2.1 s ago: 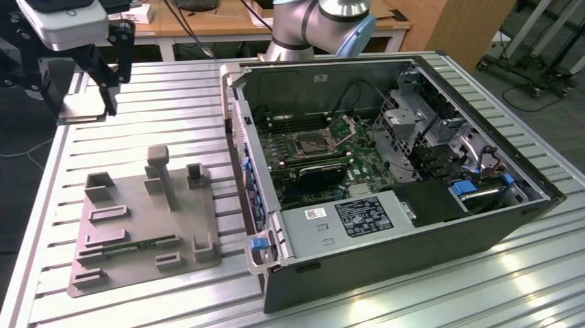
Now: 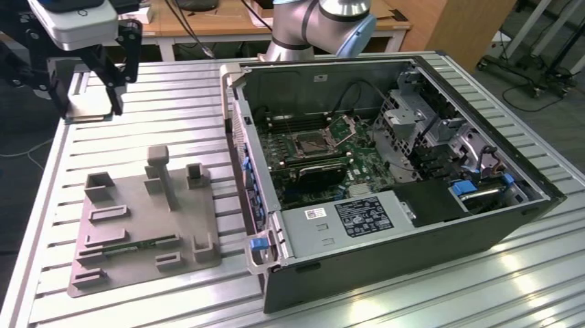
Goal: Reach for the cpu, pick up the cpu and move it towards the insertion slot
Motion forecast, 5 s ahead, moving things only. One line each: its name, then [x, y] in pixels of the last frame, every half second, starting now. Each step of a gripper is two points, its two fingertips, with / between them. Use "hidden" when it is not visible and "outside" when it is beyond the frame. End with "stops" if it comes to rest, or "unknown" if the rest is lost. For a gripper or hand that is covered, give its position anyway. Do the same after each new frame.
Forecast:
square silver CPU: [89, 107] [91, 107] [93, 107] [95, 107] [97, 107] [99, 107] [101, 107] [103, 106] [105, 106] stops
black two-finger gripper: [64, 115]/[119, 112] [67, 115]/[121, 112] [69, 115]/[123, 112] [72, 115]/[125, 112] [74, 115]/[127, 112] [75, 115]/[128, 112] [77, 115]/[130, 111] [79, 115]/[132, 111] [81, 115]/[134, 111] stops

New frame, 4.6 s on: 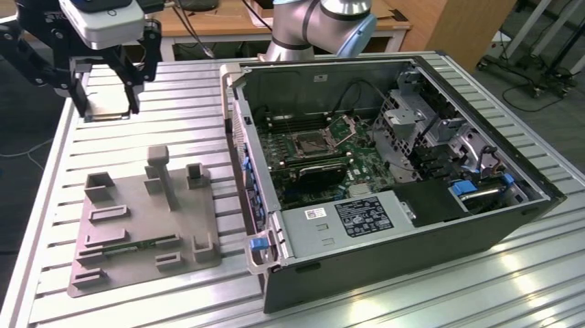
square silver CPU: [107, 106] [109, 106] [110, 106] [112, 106] [113, 106] [114, 106] [115, 106] [117, 106] stops
black two-finger gripper: [83, 115]/[136, 111] [85, 114]/[137, 111] [87, 114]/[139, 111] [88, 114]/[140, 111] [89, 114]/[141, 111] [91, 114]/[142, 111] [92, 114]/[144, 111] [94, 114]/[145, 111] stops

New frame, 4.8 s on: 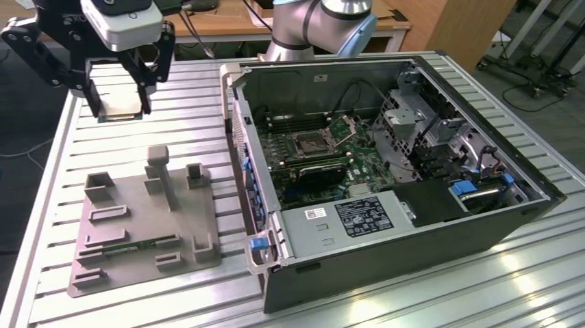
square silver CPU: [120, 106] [121, 106] [122, 106] [124, 106] [125, 106] [126, 106] [128, 106] [129, 106] stops
black two-finger gripper: [97, 114]/[148, 111] [98, 114]/[149, 111] [99, 114]/[150, 111] [101, 115]/[151, 111] [102, 115]/[152, 111] [103, 115]/[153, 111] [105, 115]/[155, 111] [106, 115]/[156, 111] stops

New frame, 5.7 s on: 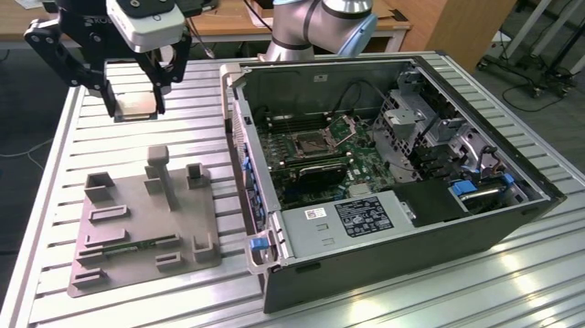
square silver CPU: [135, 106] [137, 106] [138, 106] [139, 105] [140, 105] [142, 105] [144, 105] [147, 105] [149, 105] [152, 104] [154, 104]
black two-finger gripper: [112, 114]/[162, 111] [114, 114]/[163, 111] [116, 114]/[164, 111] [117, 114]/[165, 111] [118, 114]/[166, 111] [119, 114]/[168, 111] [122, 114]/[170, 111] [125, 114]/[172, 110] [127, 114]/[175, 110] [130, 113]/[177, 110] [132, 113]/[180, 109]

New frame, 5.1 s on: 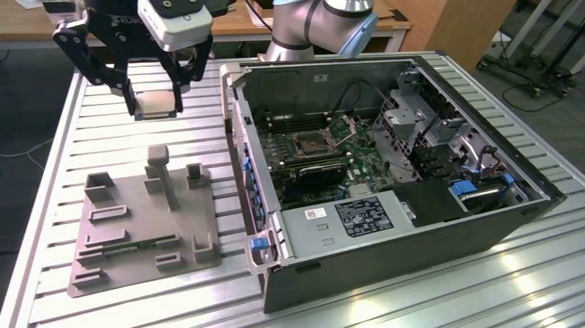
square silver CPU: [154, 104] [157, 104] [160, 104] [162, 104] [165, 103] [167, 103] [168, 103] [170, 102] [172, 102] stops
black two-finger gripper: [133, 113]/[180, 109] [135, 113]/[182, 109] [138, 112]/[185, 109] [140, 112]/[187, 109] [143, 112]/[188, 109] [145, 112]/[190, 108] [146, 112]/[192, 108] [148, 111]/[194, 108] [150, 111]/[196, 108] [153, 111]/[197, 108] [155, 111]/[199, 108]

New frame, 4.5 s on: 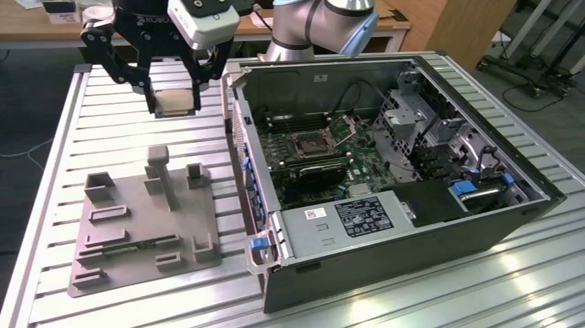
square silver CPU: [174, 102] [176, 102] [178, 102] [180, 101] [182, 101] [184, 101] [187, 100] [189, 100] [191, 100] [194, 100] [196, 99]
black two-finger gripper: [153, 111]/[197, 108] [155, 111]/[199, 108] [157, 110]/[202, 107] [159, 110]/[204, 107] [161, 110]/[206, 106] [163, 110]/[208, 106] [166, 110]/[210, 106] [168, 109]/[213, 106] [170, 109]/[215, 106] [173, 108]/[217, 105] [175, 108]/[219, 105]

